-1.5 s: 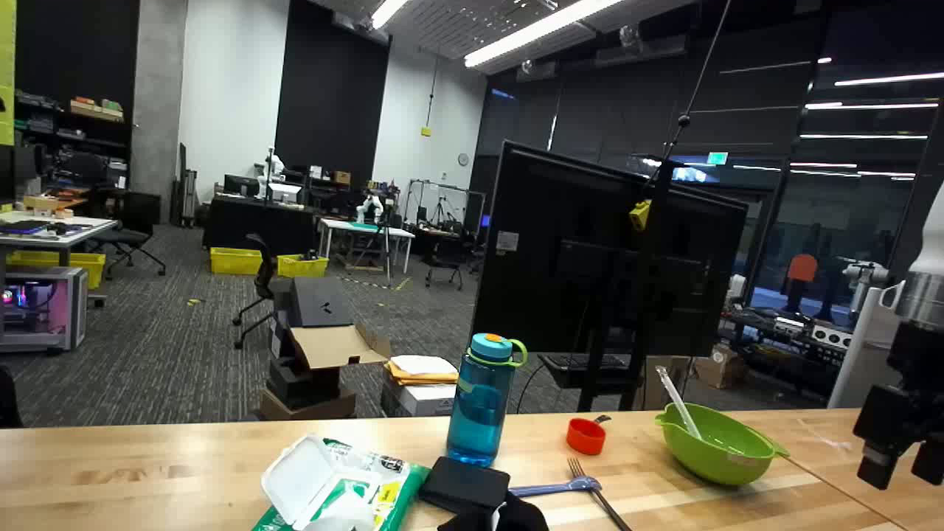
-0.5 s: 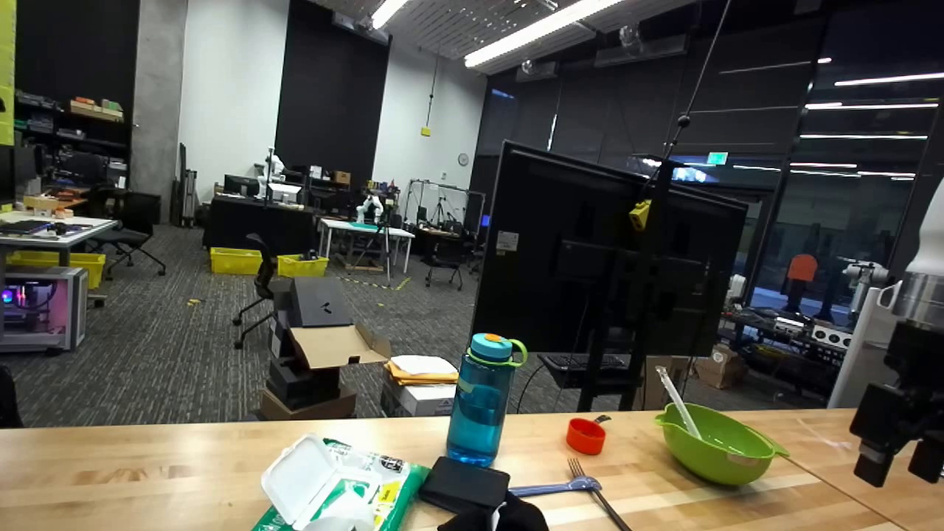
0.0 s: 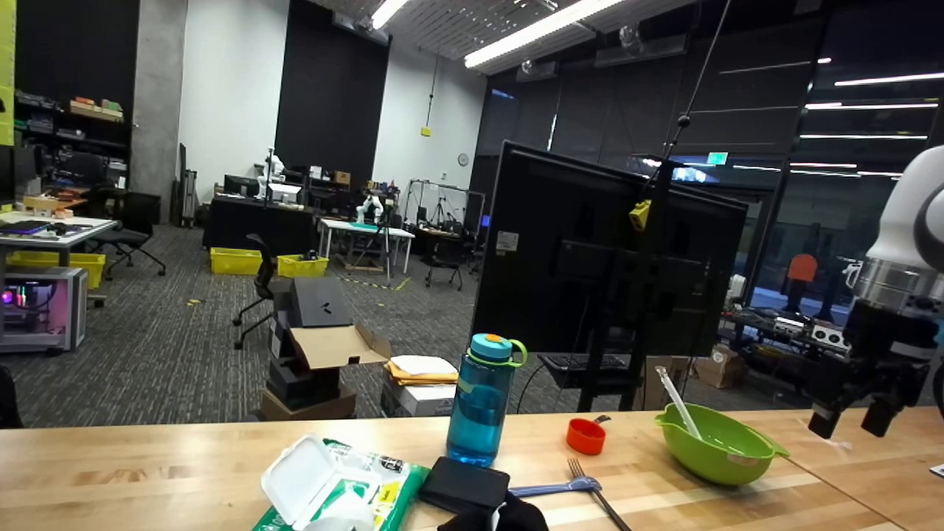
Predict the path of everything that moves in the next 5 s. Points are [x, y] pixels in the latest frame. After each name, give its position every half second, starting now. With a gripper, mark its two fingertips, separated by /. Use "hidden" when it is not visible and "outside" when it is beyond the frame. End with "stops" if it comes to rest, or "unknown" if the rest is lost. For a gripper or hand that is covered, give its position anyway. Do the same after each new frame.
gripper: [867, 434]/[819, 435] [801, 400]/[758, 401] [744, 377]/[708, 377] [722, 366]/[688, 366] [722, 365]/[687, 366] [719, 369]/[684, 369] [689, 375]/[656, 377] [663, 371]/[632, 374] [663, 362]/[639, 369] [656, 364]/[648, 374] [642, 370]/[646, 384]

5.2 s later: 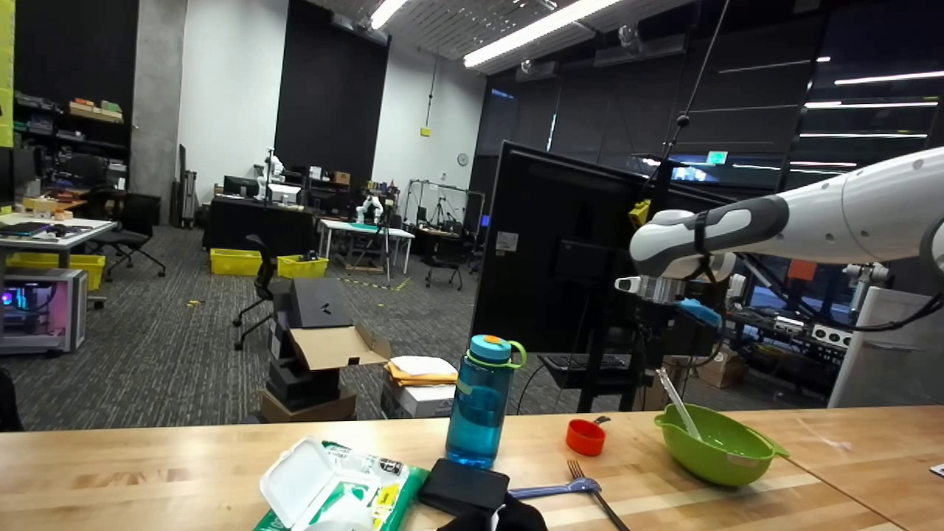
gripper: [639, 373]/[647, 387] [630, 383]/[644, 397] [615, 394]/[631, 409] [609, 404]/[628, 419] [611, 404]/[633, 419] [609, 410]/[632, 426] [608, 401]/[630, 417] [607, 407]/[629, 423] stops

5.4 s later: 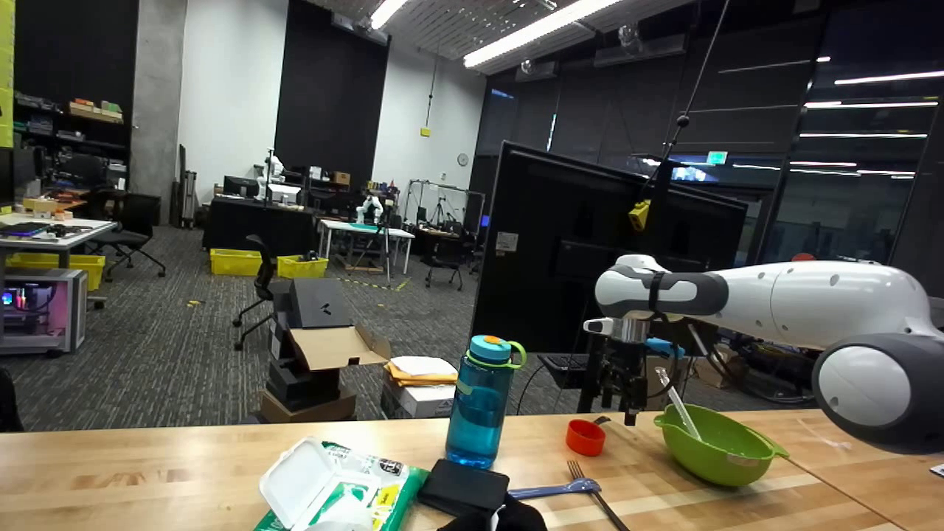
gripper: [607, 409]/[629, 425] [607, 409]/[629, 425] [607, 410]/[629, 426] [607, 415]/[629, 431] [607, 415]/[630, 431] [608, 419]/[631, 435] [606, 421]/[630, 438] [605, 423]/[627, 438] [607, 426]/[625, 439] stops

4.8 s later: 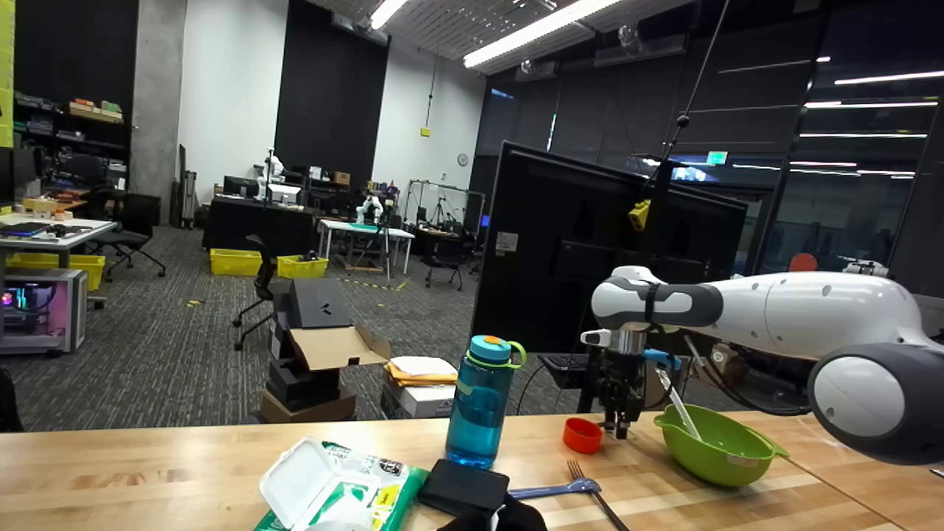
red measuring cup: [584, 434] [577, 427] [576, 427] [575, 427] [573, 428] [572, 427] [570, 427] [568, 422] [573, 405] [582, 386] [595, 375]
gripper: [610, 431]/[621, 439] [612, 434]/[618, 438] [612, 434]/[618, 438] [611, 435]/[617, 439] [608, 436]/[614, 440] [604, 436]/[610, 440] [605, 434]/[611, 438] [604, 425]/[610, 429] [608, 408]/[614, 412] [617, 387]/[623, 390] [631, 373]/[637, 376]

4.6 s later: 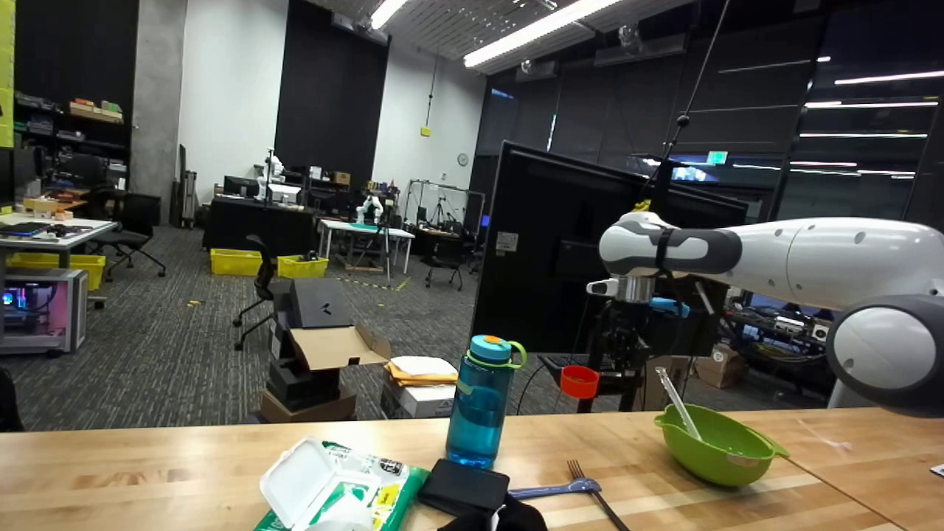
red measuring cup: [584, 382] [598, 374] [612, 365] [626, 361] [644, 372] [671, 385] [704, 400] [726, 416] [736, 411] [746, 404] [759, 396]
gripper: [619, 383]/[625, 387] [634, 371]/[641, 374] [648, 363]/[654, 367] [663, 362]/[669, 365] [684, 377]/[690, 381] [713, 388]/[720, 392] [755, 409]/[763, 414] [779, 424]/[788, 430] [790, 423]/[799, 429] [803, 415]/[810, 421] [818, 408]/[825, 415]

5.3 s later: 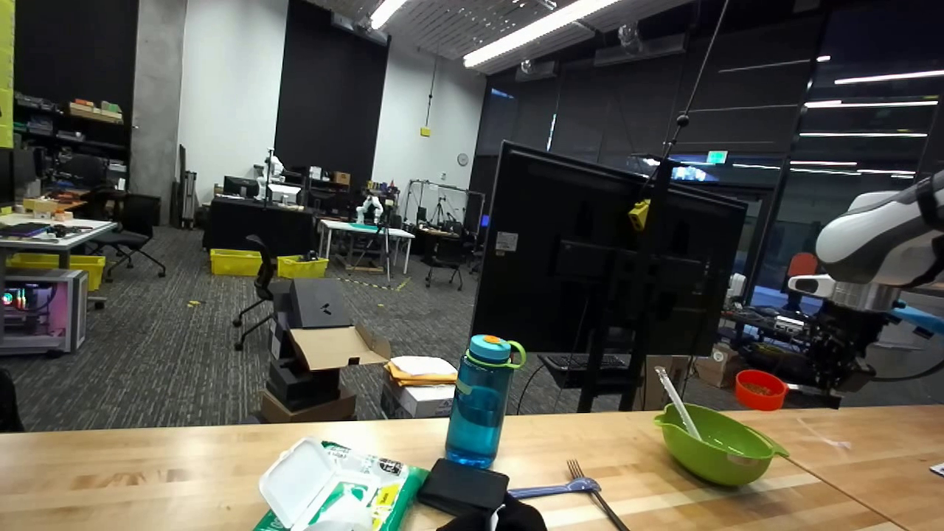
red measuring cup: [765, 391] [761, 392] [757, 393] [752, 395] [748, 392] [748, 394] [757, 400] [768, 402] [780, 408] [791, 410] [798, 409]
gripper: [822, 402]/[830, 408] [819, 402]/[826, 408] [811, 401]/[817, 407] [805, 401]/[811, 407] [799, 394]/[805, 400] [799, 392]/[805, 398] [810, 395]/[816, 401] [822, 392]/[829, 397] [833, 394]/[841, 398] [845, 391]/[854, 395] [854, 389]/[863, 393]

